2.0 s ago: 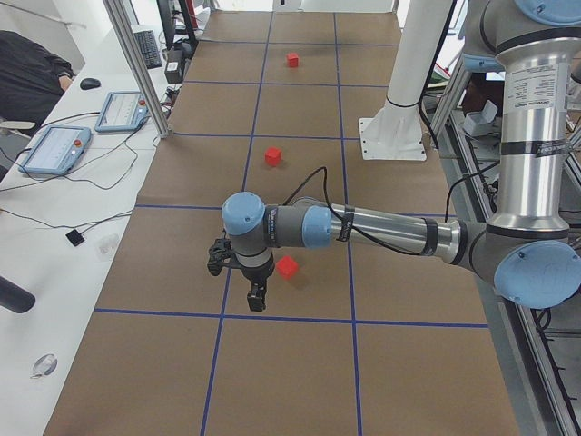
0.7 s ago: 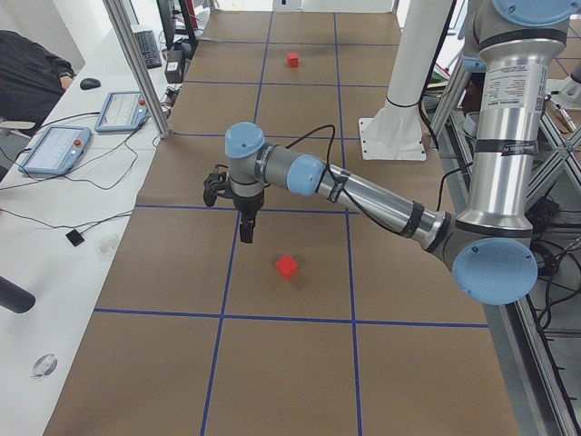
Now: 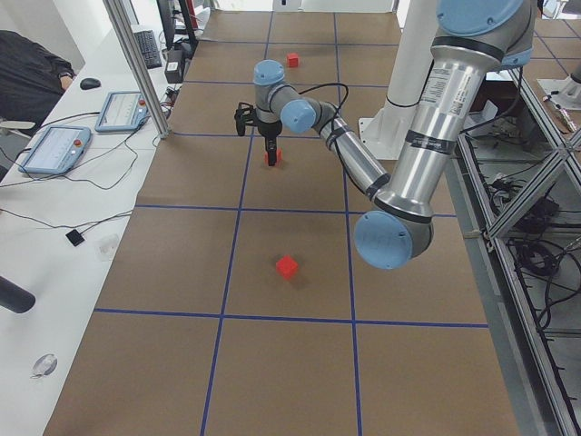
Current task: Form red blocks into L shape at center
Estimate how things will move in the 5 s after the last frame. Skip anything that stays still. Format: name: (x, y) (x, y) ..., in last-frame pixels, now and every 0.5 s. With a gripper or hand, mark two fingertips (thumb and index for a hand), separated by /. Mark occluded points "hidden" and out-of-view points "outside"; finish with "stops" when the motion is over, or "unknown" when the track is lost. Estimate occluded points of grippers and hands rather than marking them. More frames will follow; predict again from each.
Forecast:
red cube block: (272, 156) (272, 156) (272, 156) (272, 156) (272, 156) (272, 156) (272, 156) (272, 156) (272, 156) (271, 155) (270, 142)
robot's left gripper: (274, 161)/(271, 142) (277, 148)/(266, 134) (277, 150)/(264, 139) (281, 154)/(267, 143) (280, 157)/(266, 146) (276, 156)/(263, 146) (276, 158)/(263, 148) (276, 157)/(263, 147) (277, 159)/(263, 149) (276, 162)/(265, 153) (273, 153)/(266, 147)

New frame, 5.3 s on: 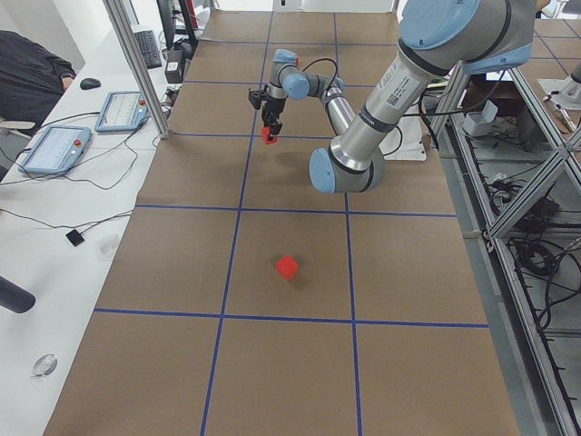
robot's left gripper: (270, 141)/(265, 134) (264, 130)/(264, 123) (259, 131)/(260, 123) (256, 134)/(257, 127) (256, 135)/(258, 127) (257, 134)/(259, 127) (257, 134)/(258, 126) (257, 134)/(258, 126) (255, 132)/(256, 120) (248, 120)/(249, 106) (239, 121)/(240, 106)
robot's right gripper: (285, 6)/(287, 1) (284, 6)/(286, 0) (284, 6)/(286, 0) (284, 6)/(286, 1) (284, 6)/(286, 1) (284, 6)/(286, 1) (284, 6)/(286, 1) (283, 6)/(286, 1) (280, 2)/outside (275, 4)/outside (280, 26)/(277, 20)

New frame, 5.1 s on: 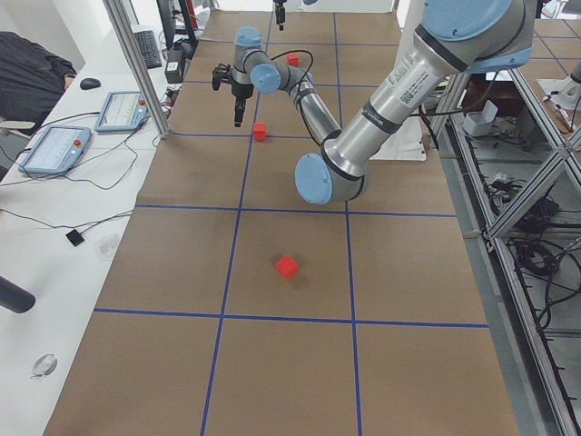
red cube block: (292, 60) (292, 60) (292, 60) (292, 60) (292, 60) (292, 60) (291, 59) (290, 57) (278, 74) (279, 93) (287, 114)
human hand: (68, 84)/(67, 90) (68, 84)/(67, 90) (68, 84)/(67, 90) (68, 84)/(67, 90) (68, 84)/(67, 90) (68, 84)/(67, 90) (68, 84)/(67, 90) (68, 84)/(67, 90) (68, 84)/(67, 90) (55, 75)/(54, 82) (35, 61)/(34, 70)
robot's left gripper: (237, 126)/(240, 110) (235, 134)/(239, 118) (235, 139)/(239, 123) (234, 140)/(238, 124) (235, 141)/(239, 125) (235, 143)/(239, 127) (235, 144)/(239, 128) (229, 145)/(234, 129) (223, 170)/(230, 154) (220, 186)/(227, 168) (221, 195)/(228, 177)
robot's right gripper: (282, 31)/(279, 25) (291, 46)/(287, 39) (295, 52)/(290, 45) (298, 59)/(294, 51) (299, 60)/(295, 53) (297, 63)/(293, 55) (295, 63)/(292, 59) (288, 60)/(285, 56) (274, 71)/(272, 67) (282, 99)/(280, 94) (288, 118)/(286, 111)

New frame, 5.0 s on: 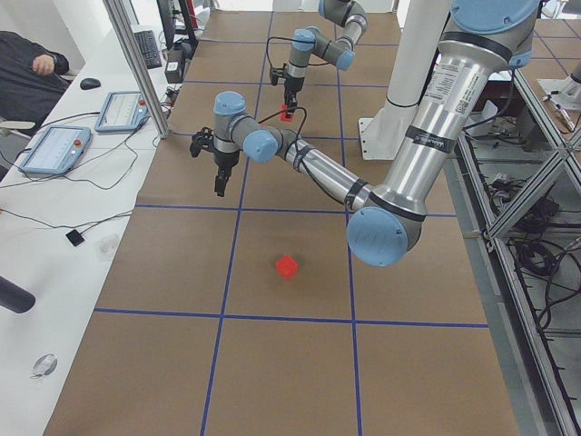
red cube block: (287, 114) (282, 119) (278, 124) (275, 126) (273, 127) (271, 128) stops
human hand: (35, 61)/(35, 70) (23, 48)/(19, 56) (11, 35)/(4, 42) stops
robot's right gripper: (288, 117)/(286, 111) (282, 129)/(281, 122) (276, 133)/(275, 126) (274, 134)/(274, 126) (272, 134)/(272, 127) (271, 134)/(271, 127) (269, 133)/(270, 126) (269, 133)/(269, 126) (268, 132)/(268, 125) (266, 132)/(267, 121) (261, 127)/(262, 115)

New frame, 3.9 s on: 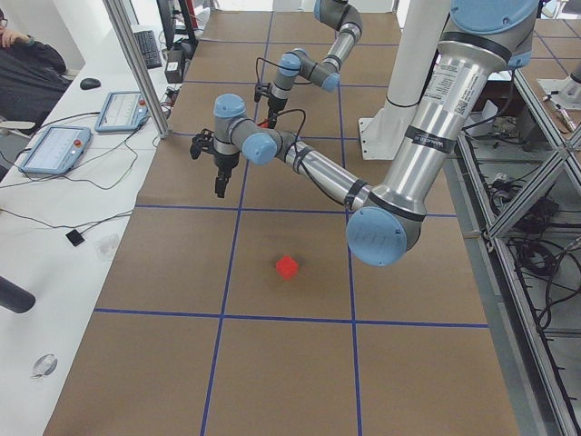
robot's left gripper: (221, 196)/(228, 178) (221, 196)/(228, 178) (221, 196)/(227, 178) (233, 212)/(241, 192) (262, 249)/(266, 226) (276, 263)/(267, 240) (271, 273)/(259, 250) (277, 273)/(264, 251) (282, 277)/(269, 256) (287, 280)/(275, 259) (292, 279)/(281, 260)
robot's right gripper: (268, 132)/(268, 125) (267, 132)/(267, 122) (262, 129)/(263, 116) (258, 113)/(260, 102) (259, 82)/(259, 72) (263, 59)/(260, 49) (265, 53)/(261, 44) stops

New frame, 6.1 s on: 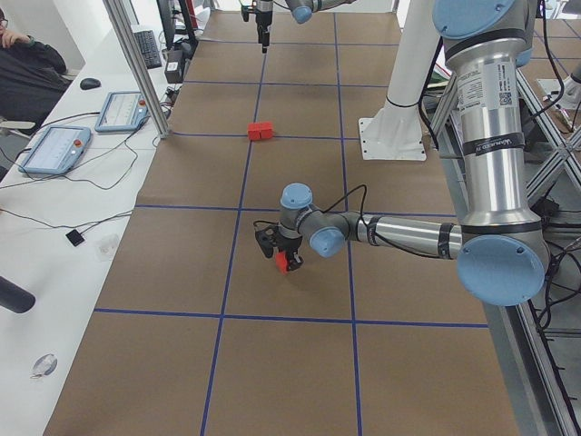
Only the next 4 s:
red cube block: (285, 261) (264, 211) (246, 165) (246, 157) (246, 149) (246, 142) (245, 141) (246, 140) (249, 139)
robot's left gripper: (282, 248)/(275, 237) (258, 193)/(249, 185) (251, 166)/(240, 161) (252, 152)/(240, 149) (257, 142)/(245, 140) (253, 145)/(241, 145) (251, 144)/(239, 145) (254, 142)/(242, 143) (257, 139)/(245, 140)
robot's right gripper: (265, 53)/(262, 44) (266, 53)/(263, 44) (268, 49)/(266, 39) (275, 48)/(273, 39) (278, 51)/(276, 43) stops

